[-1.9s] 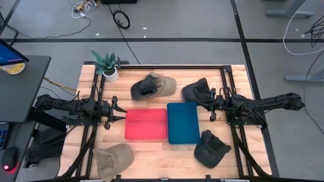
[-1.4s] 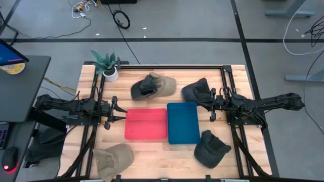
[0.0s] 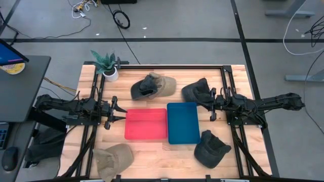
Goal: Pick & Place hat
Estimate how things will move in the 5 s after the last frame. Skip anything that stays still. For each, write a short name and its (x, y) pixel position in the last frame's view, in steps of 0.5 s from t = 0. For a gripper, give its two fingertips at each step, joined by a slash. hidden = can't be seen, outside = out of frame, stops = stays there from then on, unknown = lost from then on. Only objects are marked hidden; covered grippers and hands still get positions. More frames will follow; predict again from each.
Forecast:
robot's right gripper: (197, 102)/(197, 102) (212, 91)/(212, 91) (229, 85)/(229, 85) (243, 81)/(243, 81) (255, 76)/(255, 75) (255, 73)/(254, 72) (236, 73)/(236, 73) (241, 79)/(240, 78) (242, 95)/(242, 94) (240, 109)/(239, 109) (249, 125)/(248, 125)

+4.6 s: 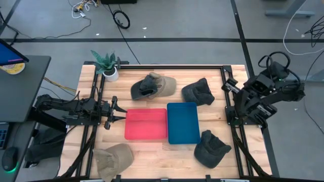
robot's right gripper: (242, 113)/(242, 112) (248, 128)/(248, 127) (217, 124)/(217, 124) (216, 118)/(216, 118) (204, 125)/(204, 125) (200, 145)/(200, 145) (204, 149)/(204, 149) (202, 155)/(202, 154) (201, 163)/(201, 162) (203, 161)/(203, 160) (202, 157)/(202, 156)

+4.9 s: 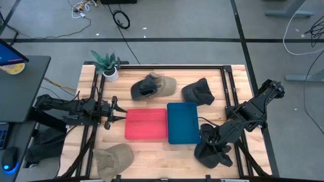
dark gray baseball cap: (211, 149) (211, 149) (211, 149) (211, 149) (211, 150) (210, 150) (213, 152) (205, 143) (194, 132) (184, 124) (183, 126)
robot's right gripper: (201, 158)/(201, 158) (205, 154)/(205, 154) (210, 151)/(210, 150) (209, 152)/(210, 144) (212, 154)/(215, 145) (211, 157)/(212, 151) (216, 157)/(216, 157) (215, 151)/(215, 151) (196, 131)/(196, 131) (189, 127)/(189, 127) (188, 129)/(188, 128)

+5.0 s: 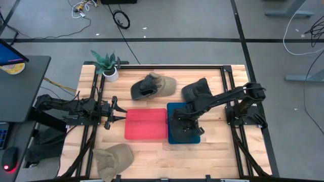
dark gray baseball cap: (198, 93) (198, 93) (198, 93) (198, 93) (198, 93) (198, 93) (198, 93) (199, 92) (195, 87) (185, 89) (181, 99)
robot's right gripper: (188, 129)/(188, 128) (186, 130)/(185, 129) (187, 130)/(185, 125) (182, 110)/(183, 103) (187, 94)/(191, 90) (193, 92)/(197, 89) (192, 92)/(196, 90) (194, 91)/(196, 90) (193, 86)/(193, 86) (184, 87)/(184, 87) (182, 102)/(182, 102)

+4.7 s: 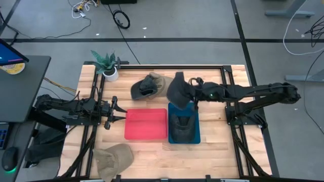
dark gray baseball cap: (180, 92) (181, 103) (182, 115) (181, 120) (180, 122) (180, 126) stops
robot's right gripper: (182, 94)/(183, 94) (182, 108)/(182, 108) (186, 118)/(186, 118) (186, 122)/(186, 121) (185, 123)/(184, 120) (183, 126)/(181, 119) (172, 123)/(171, 117) (167, 123)/(166, 117) (174, 123)/(173, 117) (174, 122)/(174, 118) (175, 119)/(175, 118)

